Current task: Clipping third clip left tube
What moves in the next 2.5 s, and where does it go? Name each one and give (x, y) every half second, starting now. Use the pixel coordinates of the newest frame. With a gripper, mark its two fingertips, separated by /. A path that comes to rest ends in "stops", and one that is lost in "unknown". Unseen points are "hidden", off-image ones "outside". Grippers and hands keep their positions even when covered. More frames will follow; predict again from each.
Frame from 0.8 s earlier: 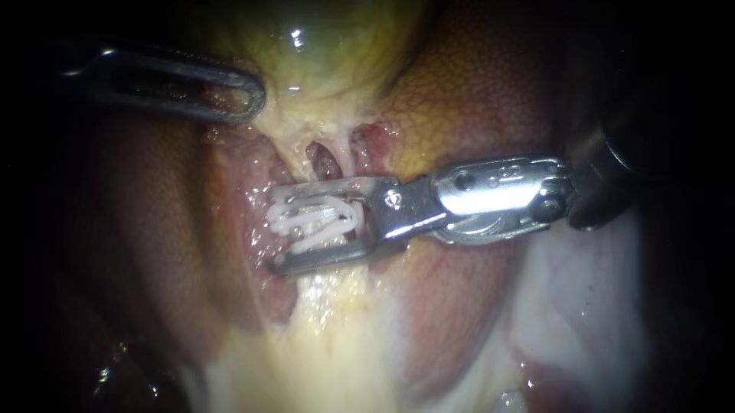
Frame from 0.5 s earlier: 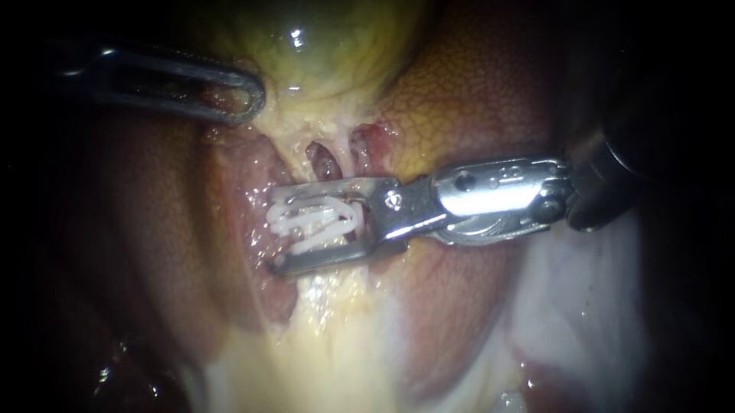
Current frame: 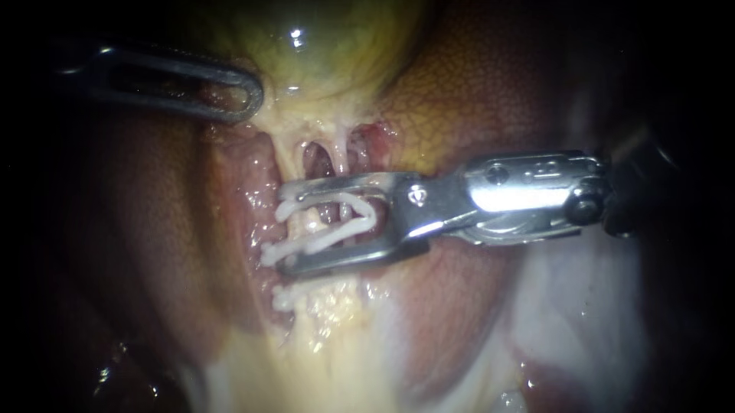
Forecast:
white surgical clip: (331, 220) (364, 209) (361, 193) (334, 189) (298, 188) (282, 161)
right gripper: (280, 192)/(283, 270) (314, 184)/(319, 259) (314, 172)/(319, 239) (285, 173)/(296, 235) (245, 176)/(260, 233) (227, 155)/(239, 195)

